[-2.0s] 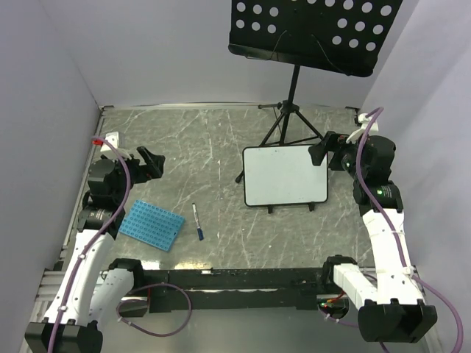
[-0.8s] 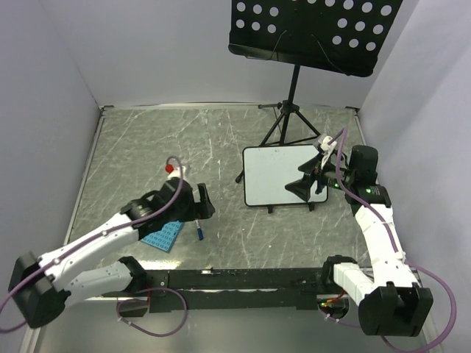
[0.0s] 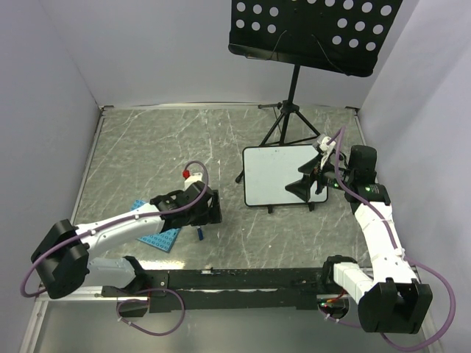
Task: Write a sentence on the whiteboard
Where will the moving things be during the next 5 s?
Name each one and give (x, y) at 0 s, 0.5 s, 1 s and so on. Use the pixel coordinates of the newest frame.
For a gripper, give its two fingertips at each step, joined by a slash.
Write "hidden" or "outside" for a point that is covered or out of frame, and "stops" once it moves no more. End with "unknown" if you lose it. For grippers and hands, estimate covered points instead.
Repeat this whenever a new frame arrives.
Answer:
robot's left gripper: (197, 219)/(220, 217) (195, 225)/(215, 223) (194, 222)/(207, 222) (201, 220)/(206, 220) (208, 218)/(208, 218) (231, 208)/(232, 208) (247, 208)/(247, 208) (248, 209)/(248, 209) (248, 209)/(248, 209) (248, 209)/(248, 209) (246, 205)/(249, 208)
robot's right gripper: (286, 186)/(298, 169) (286, 186)/(298, 169) (286, 186)/(298, 169) (286, 186)/(298, 169) (284, 188)/(295, 171) (261, 197)/(267, 186) (250, 201)/(256, 197) (248, 200)/(252, 198) stops

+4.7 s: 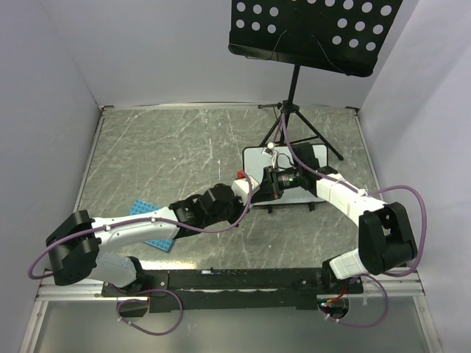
blue marker cap: hidden hidden (248, 204) (248, 204) (247, 208) (247, 211) hidden hidden hidden (195, 220) (195, 220)
robot's left gripper: (248, 208)/(248, 209) (235, 195)/(253, 211) (218, 208)/(234, 223) (236, 205)/(251, 222) (241, 199)/(250, 216) (249, 211)/(253, 223) (253, 211)/(253, 211) (237, 230)/(238, 231) (202, 216)/(203, 215) (190, 217)/(195, 215) (187, 209)/(208, 202)
robot's right gripper: (250, 201)/(250, 200) (251, 199)/(251, 198) (260, 190)/(261, 189) (262, 187)/(263, 186) (262, 190)/(262, 189) (260, 193)/(260, 192) (260, 194)/(260, 193) (271, 184)/(270, 184) stops

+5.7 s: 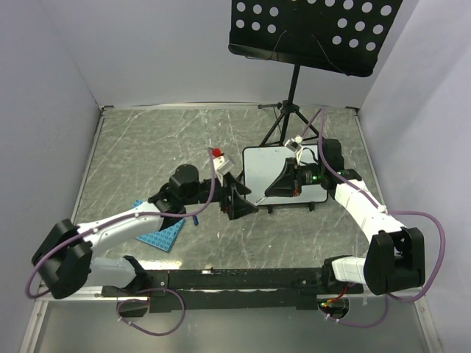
white marker pen: (264, 199) (264, 199) (263, 201) (261, 203) (260, 204) (260, 203) (260, 200) (268, 191) (280, 180) (289, 171) (291, 172)
robot's left gripper: (250, 192)/(258, 208) (262, 202)/(266, 211) (263, 208)/(263, 209) (262, 209)/(262, 209) (260, 209)/(260, 210) (260, 210)/(260, 211) (246, 187)/(254, 201) (212, 174)/(227, 185) (207, 170)/(224, 173) (211, 168)/(226, 171) (220, 168)/(233, 171)
robot's right gripper: (264, 193)/(264, 192) (264, 193)/(264, 192) (263, 197)/(262, 194) (261, 200)/(260, 196) (259, 203)/(259, 199) (259, 202)/(259, 200) (261, 199)/(261, 198) (275, 187)/(275, 185) (293, 177)/(293, 175) (299, 167)/(299, 166) (301, 171)/(302, 170)

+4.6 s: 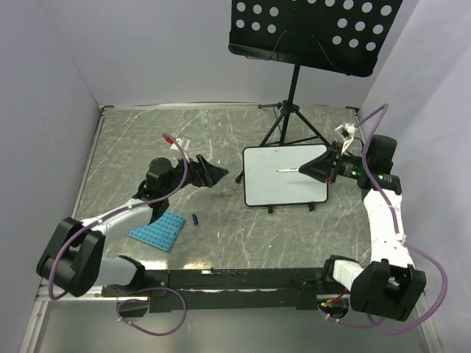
white marker pen: (290, 170) (291, 173) (291, 173) (291, 173) (292, 173) (292, 173) (292, 173) (291, 174) (288, 176) (281, 184) (263, 196)
black-framed whiteboard: (286, 175) (286, 175) (286, 175) (286, 175) (286, 175) (287, 175) (286, 175) (284, 169) (272, 169) (254, 174) (248, 182)
robot's left gripper: (213, 168)/(227, 171) (225, 166)/(237, 168) (240, 162)/(247, 163) (251, 163)/(255, 164) (253, 164)/(256, 165) (257, 162)/(257, 162) (257, 163)/(257, 163) (257, 152)/(257, 152) (238, 162)/(238, 163) (220, 173)/(220, 174) (215, 182)/(216, 182)
robot's right gripper: (300, 168)/(300, 167) (301, 171)/(302, 169) (301, 171)/(302, 170) (301, 171)/(302, 169) (301, 171)/(302, 169) (302, 171)/(303, 169) (302, 171)/(303, 169) (302, 171)/(303, 169) (297, 175)/(298, 173) (290, 182)/(290, 180) (272, 193)/(272, 190)

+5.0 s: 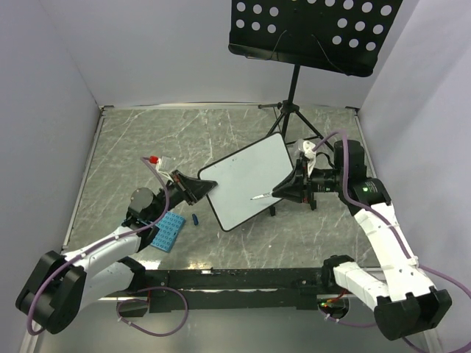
white marker pen: (263, 196) (258, 197) (252, 196) (246, 192) (239, 188) (234, 189) (230, 190) (231, 191) stops
robot's right gripper: (272, 193)/(273, 190) (263, 194)/(263, 191) (258, 193)/(259, 190) (255, 193)/(255, 190) (245, 187)/(246, 183) (234, 193)/(234, 189) (232, 189)/(233, 186) (232, 188)/(232, 184) (235, 194)/(236, 191) (237, 197)/(237, 194) (234, 194)/(234, 191)

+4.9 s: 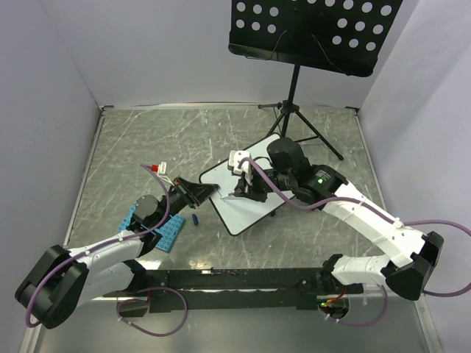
white marker pen: (231, 195) (230, 191) (231, 190) (232, 192) (239, 192) (238, 185) stops
robot's right gripper: (234, 194)/(235, 190) (235, 190)/(235, 186) (235, 189)/(235, 185) (236, 191)/(236, 188) (243, 191)/(244, 188) (243, 184)/(243, 181) (241, 180)/(242, 177) (241, 182)/(242, 179) (241, 184)/(242, 181) (241, 183)/(242, 180) (244, 180)/(245, 177)

